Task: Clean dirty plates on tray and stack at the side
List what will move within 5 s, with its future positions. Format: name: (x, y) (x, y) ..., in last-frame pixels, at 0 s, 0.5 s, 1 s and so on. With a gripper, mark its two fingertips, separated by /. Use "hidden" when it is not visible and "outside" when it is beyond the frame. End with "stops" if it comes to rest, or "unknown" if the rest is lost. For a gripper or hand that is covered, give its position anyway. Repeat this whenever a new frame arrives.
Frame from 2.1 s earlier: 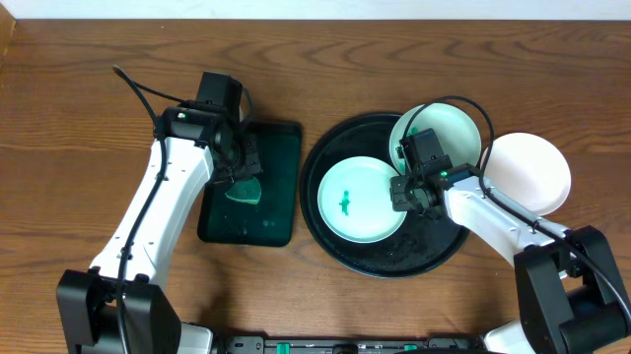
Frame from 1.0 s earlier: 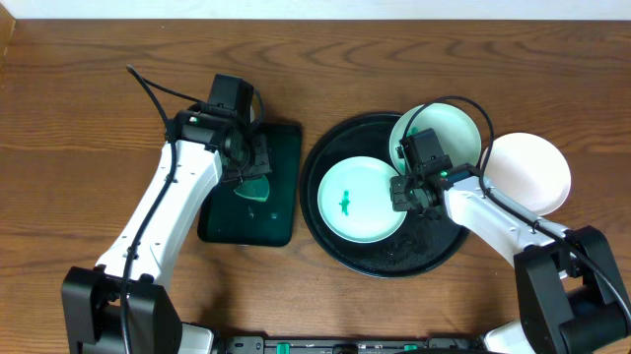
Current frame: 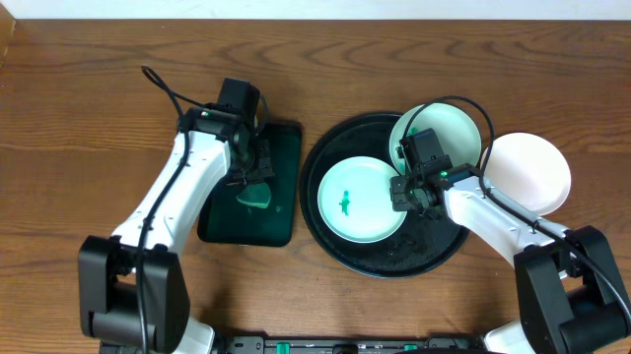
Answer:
green sponge: (253, 190) (252, 185) (255, 180) (294, 183) (317, 186) (329, 192) (332, 200) (335, 205) stops
robot's left gripper: (254, 174)/(256, 174) (253, 169)/(256, 168) (256, 162)/(258, 162) (296, 163)/(299, 163) (325, 168)/(327, 168) (334, 177)/(337, 177) (337, 184)/(340, 184) (336, 190)/(339, 190) stops
robot's right gripper: (404, 194)/(404, 194) (404, 194)/(404, 194) (404, 194)/(404, 194) (401, 198)/(401, 198) (391, 203)/(405, 203) (400, 201)/(400, 201) stops

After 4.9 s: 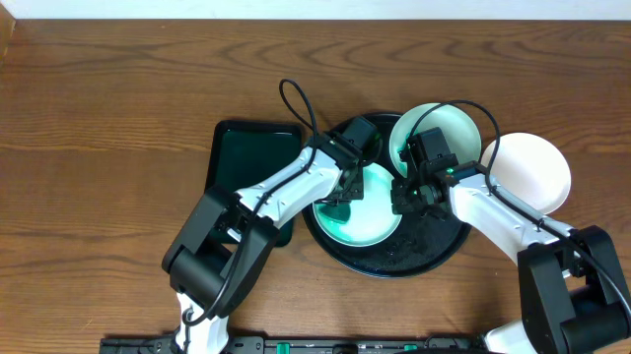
green sponge: (336, 206) (338, 206) (343, 205) (351, 200) (335, 199) (333, 203) (335, 205) (337, 206) (353, 214) (378, 226) (372, 224)
robot's left gripper: (338, 193)/(340, 193) (340, 193)/(343, 193) (350, 193)/(352, 193) (355, 178)/(357, 178) (338, 178)/(340, 178) (333, 188)/(336, 188) (338, 191)/(340, 191) (344, 193)/(346, 193) (353, 198)/(355, 198) (388, 215)/(390, 214) (355, 189)/(357, 189)

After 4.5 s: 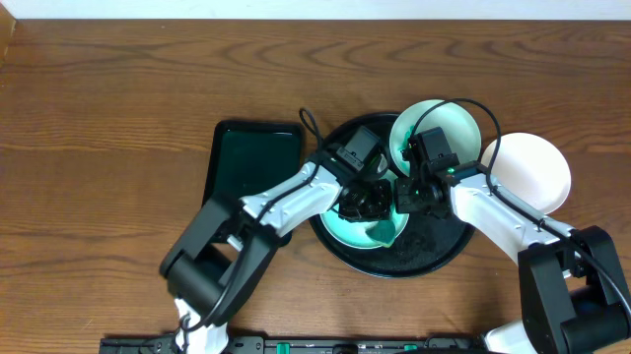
green sponge: (378, 226) (372, 224) (366, 222) (361, 220) (352, 218) (343, 216) (348, 216) (345, 212) (305, 203) (280, 205) (255, 208)
robot's left gripper: (388, 215)/(390, 214) (355, 189)/(357, 189) (346, 199)/(348, 199) (370, 208)/(373, 208) (373, 192)/(375, 192) (339, 194)/(342, 194) (348, 199)/(350, 199) (367, 197)/(369, 197) (278, 184)/(280, 183) (241, 180)/(244, 180) (240, 195)/(243, 195)

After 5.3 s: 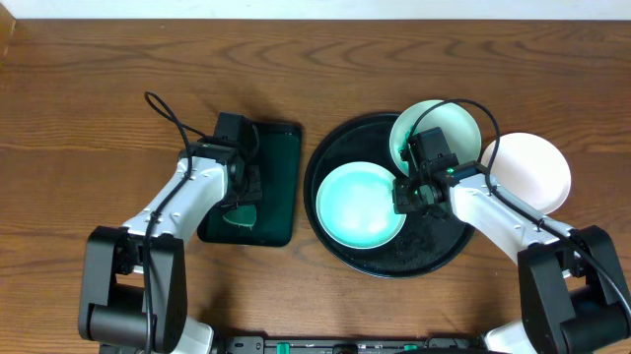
mint green plate: (361, 205) (360, 205) (359, 206) (360, 209) (367, 186) (340, 151) (286, 146) (268, 123) (263, 90) (263, 83) (263, 83)
robot's left gripper: (237, 195)/(245, 194) (228, 170)/(248, 168) (190, 157)/(227, 146) stops
robot's right gripper: (402, 200)/(402, 200) (393, 200)/(403, 199) (399, 199)/(399, 199) (403, 207)/(403, 207) (412, 181)/(412, 181) (384, 149)/(384, 149) (325, 145)/(325, 145) (312, 115)/(312, 115) (304, 80)/(304, 80) (297, 72)/(297, 72) (291, 77)/(291, 77)

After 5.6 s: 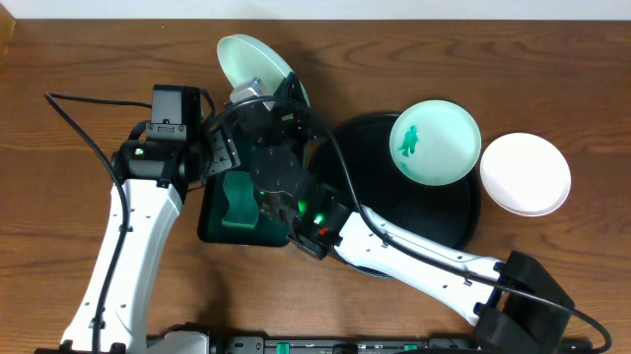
mint green plate: (264, 83) (269, 101) (273, 120) (380, 115) (487, 109) (536, 146) (526, 175) stops
robot's right gripper: (293, 78)/(293, 78) (305, 111)/(305, 111) (309, 113)/(309, 113) (415, 79)/(415, 79) (550, 112)/(550, 112) (606, 168)/(606, 168) (570, 204)/(570, 204) (556, 203)/(567, 218) (501, 171)/(531, 190) (381, 213)/(404, 205) (328, 249)/(346, 236)

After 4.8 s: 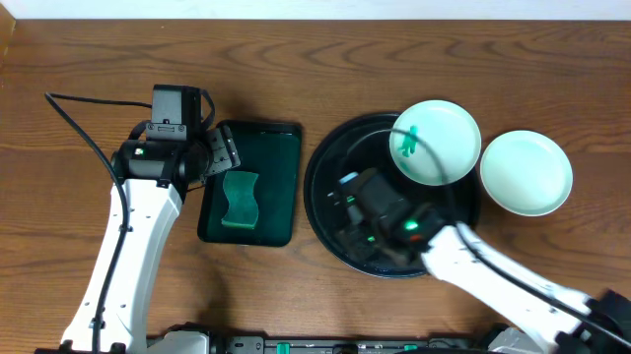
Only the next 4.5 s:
robot's right gripper: (339, 236)/(358, 223) (313, 229)/(331, 217) (306, 235)/(321, 224) (318, 238)/(320, 236) (315, 238)/(315, 237) (310, 243)/(315, 239) (316, 204)/(337, 193) (416, 138)/(444, 136) (470, 135)/(497, 138) (463, 139)/(483, 140)

